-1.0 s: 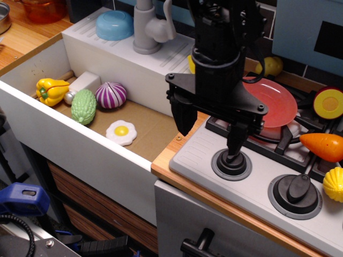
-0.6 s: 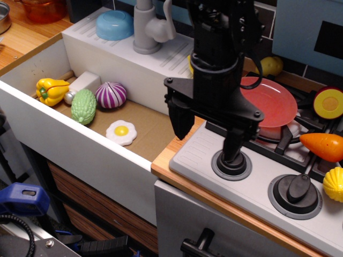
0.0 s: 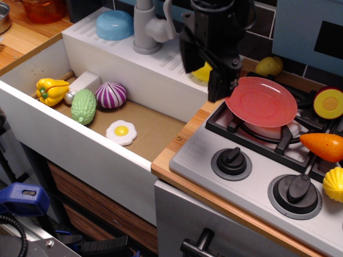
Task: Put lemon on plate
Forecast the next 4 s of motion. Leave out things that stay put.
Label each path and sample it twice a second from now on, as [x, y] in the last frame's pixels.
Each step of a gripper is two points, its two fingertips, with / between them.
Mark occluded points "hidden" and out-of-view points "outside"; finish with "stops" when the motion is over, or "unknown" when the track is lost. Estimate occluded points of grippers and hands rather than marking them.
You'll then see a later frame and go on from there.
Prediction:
yellow lemon: [207, 65] [207, 65] [207, 65] [207, 65] [207, 64] [211, 63] [206, 49] [249, 50] [281, 81]
black robot gripper: [189, 72]/[214, 101] [204, 52]/[218, 80] [210, 36]/[212, 60] [210, 39]/[207, 63] [207, 48]/[200, 73] [209, 58]/[203, 80] [204, 48]/[198, 67] [241, 51]/[247, 74] [260, 79]/[284, 106]

